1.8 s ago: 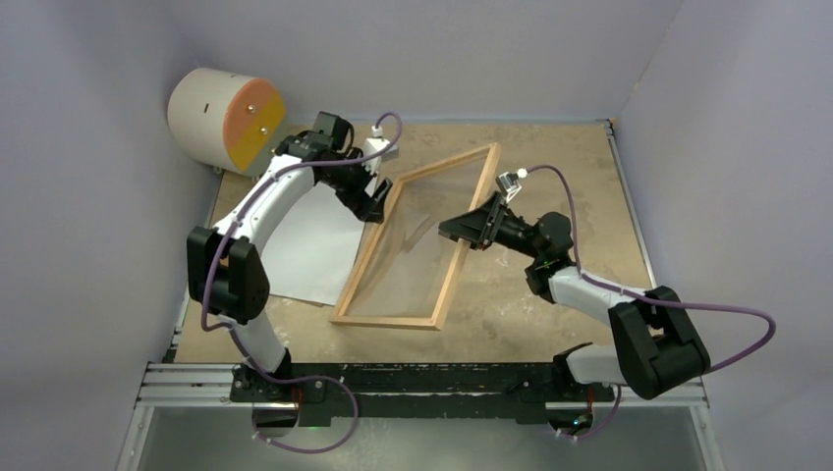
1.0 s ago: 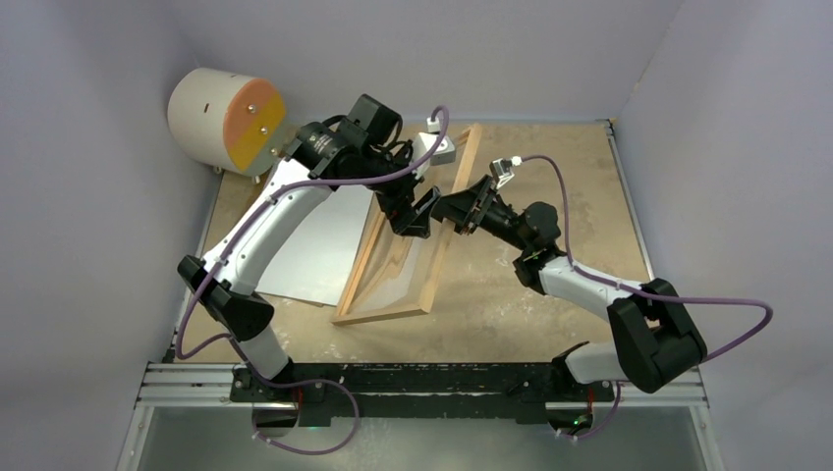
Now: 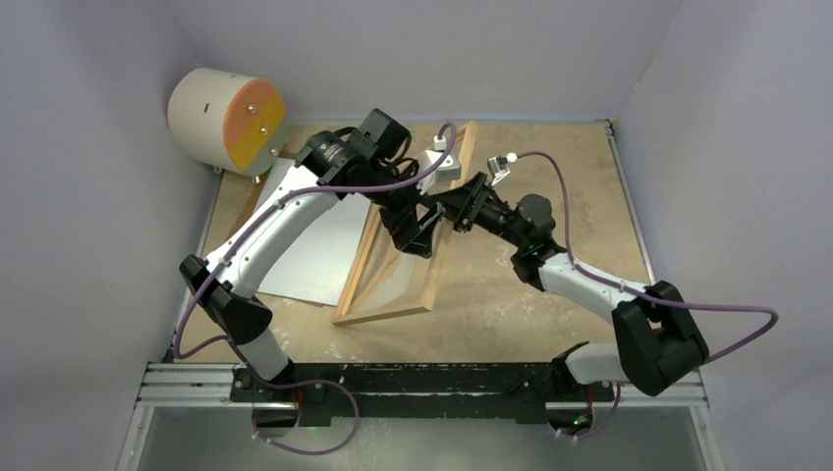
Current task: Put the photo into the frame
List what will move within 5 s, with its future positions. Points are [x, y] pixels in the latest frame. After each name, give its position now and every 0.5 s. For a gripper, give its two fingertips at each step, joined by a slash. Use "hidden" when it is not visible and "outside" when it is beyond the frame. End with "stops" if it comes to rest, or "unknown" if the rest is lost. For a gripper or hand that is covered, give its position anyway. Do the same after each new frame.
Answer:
wooden picture frame: [409, 233] [404, 230] [406, 233] [411, 238] [435, 227] [449, 223] [453, 218] [457, 214] [496, 206] [472, 224] [466, 234]
clear plastic sheet: [401, 237] [397, 233] [400, 234] [403, 234] [424, 219] [432, 211] [435, 205] [437, 198] [448, 183] stops
white photo sheet: [310, 232] [307, 229] [306, 228] [306, 228] [308, 218] [308, 211] stops
robot's left gripper: [418, 222]/[432, 254] [403, 227]/[418, 257] [394, 233]/[404, 252] [395, 245]/[396, 246] [396, 198]/[397, 200] [406, 204]/[407, 206] [384, 145]/[386, 147] [364, 120]/[366, 122] [364, 122]/[366, 124] [371, 134]/[373, 136] [378, 168]/[379, 170]
robot's right gripper: [421, 200]/[424, 208] [422, 204]/[427, 212] [427, 212]/[432, 220] [437, 223]/[443, 229] [461, 245]/[465, 248] [476, 250]/[480, 253] [483, 247]/[486, 250] [491, 231]/[495, 235] [513, 224]/[514, 231] [484, 249]/[486, 255] [461, 260]/[474, 289]

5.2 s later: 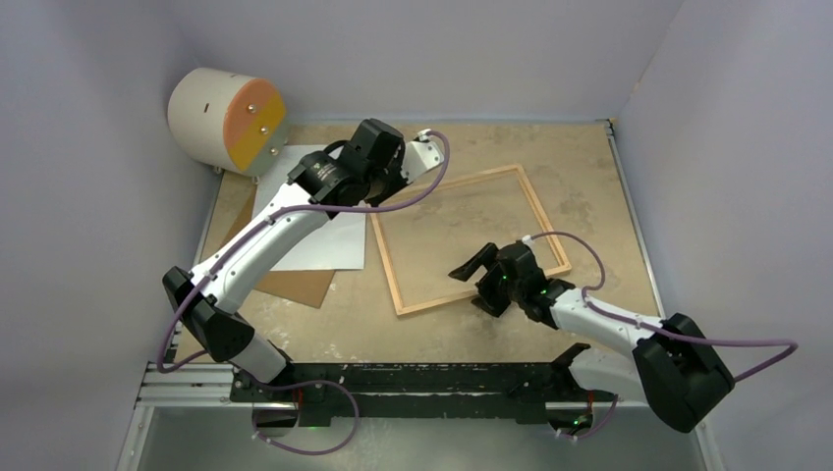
wooden picture frame: [465, 238] [465, 238] [462, 242] [458, 246] [456, 250] stops
robot's left gripper: [382, 183]/[383, 185] [370, 168]/[372, 170] [367, 166]/[368, 168] [366, 165]/[368, 167] [371, 136]/[372, 138] [373, 241]/[374, 243] [365, 289]/[365, 291] [362, 295]/[362, 297] [364, 297]/[364, 299] [366, 279]/[362, 309] [352, 233]/[364, 274]
robot's right gripper: [451, 275]/[471, 299] [483, 221]/[513, 237] [531, 219]/[561, 237] [532, 243]/[558, 260] [527, 232]/[553, 256] [518, 227]/[528, 257] [503, 243]/[511, 273] [469, 249]/[480, 271] [460, 247]/[470, 264] [463, 246]/[463, 246] [488, 210]/[488, 210]

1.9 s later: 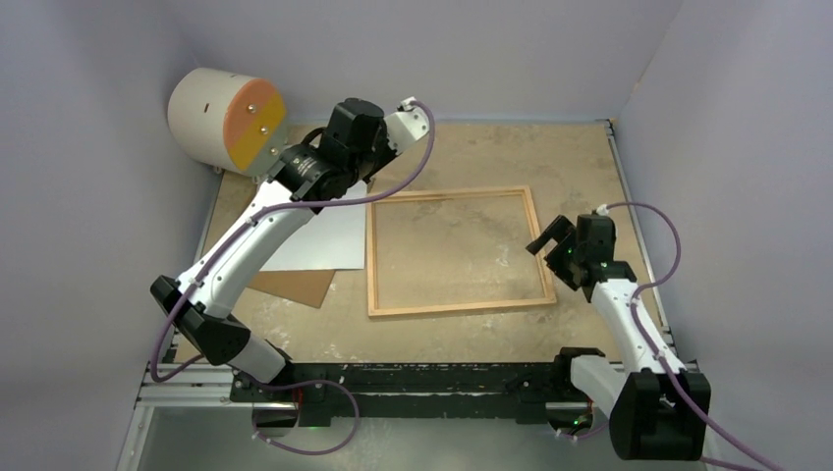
clear plastic sheet: [449, 178] [449, 181] [449, 183] [448, 185] [448, 187] [448, 190] [448, 192] [447, 194] [447, 196] stops
robot's left gripper: [370, 147]/[372, 149] [375, 211]/[375, 214] [366, 284]/[366, 286] [362, 295]/[361, 298] [364, 298]/[364, 300] [365, 284]/[361, 307] [359, 242]/[367, 284] [339, 214]/[361, 243] [360, 229]/[378, 246] [369, 230]/[377, 239] [362, 225]/[370, 238]
robot's right gripper: [529, 247]/[555, 271] [521, 220]/[535, 250] [506, 240]/[514, 270] [475, 246]/[485, 269] [460, 246]/[471, 265] [462, 248]/[462, 248] [487, 207]/[487, 207] [510, 204]/[510, 204] [512, 224]/[512, 224] [515, 235]/[515, 235] [511, 244]/[511, 244]

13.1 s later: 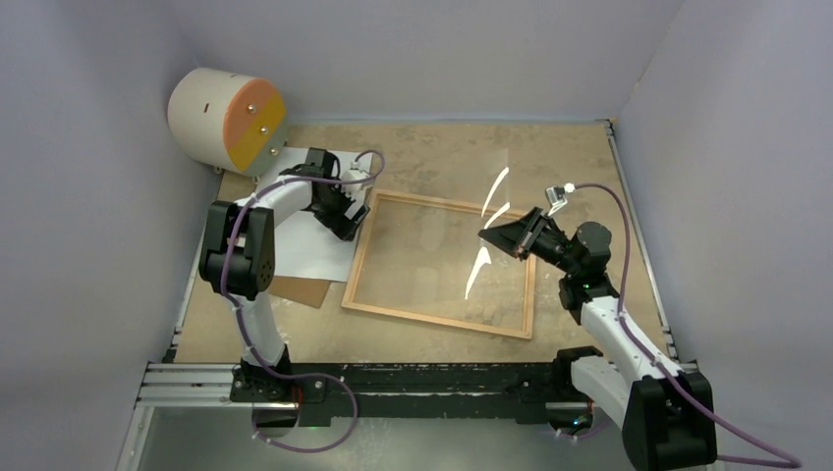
clear plastic sheet: [442, 238] [438, 234] [434, 230] [430, 225] [426, 221] [422, 217] [430, 234] [439, 255] [441, 261] stops
robot's right gripper: [480, 231]/[480, 231] [480, 224]/[480, 224] [467, 218]/[467, 218] [462, 211]/[462, 211] [455, 212]/[455, 212] [446, 208]/[446, 208] [443, 210]/[443, 210] [475, 237]/[475, 237] [483, 248]/[483, 248] [492, 252]/[492, 252] [492, 253]/[492, 253]

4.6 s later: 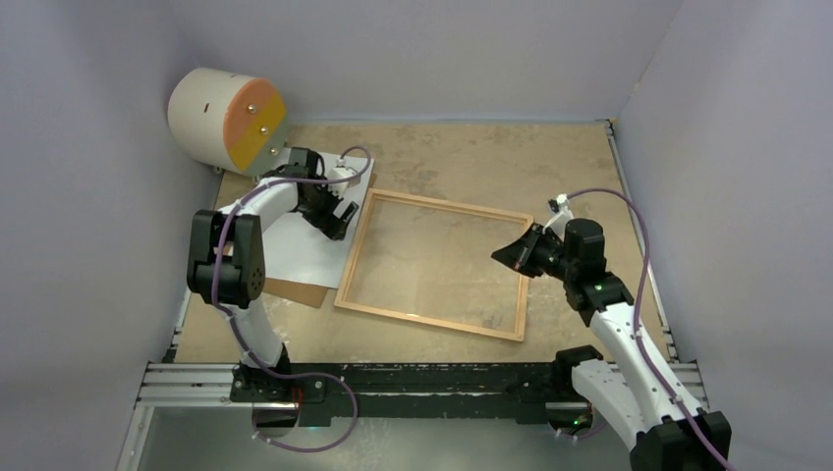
clear plastic sheet: [440, 263] [439, 262] [439, 260] [439, 251] [451, 237] [447, 247] [439, 261] stops
robot's left gripper: [319, 217]/[344, 237] [322, 222]/[345, 243] [323, 221]/[346, 242] [323, 221]/[346, 242] [319, 218]/[343, 238] [273, 193]/[303, 207] [273, 201]/[302, 214] [299, 212]/[325, 227] [307, 217]/[332, 233] stops
robot's right gripper: [493, 254]/[493, 254] [490, 251]/[490, 251] [480, 246]/[480, 246] [474, 244]/[474, 244] [472, 213]/[472, 213] [438, 179]/[438, 179] [469, 239]/[469, 239] [482, 261]/[482, 261] [485, 255]/[485, 255] stops

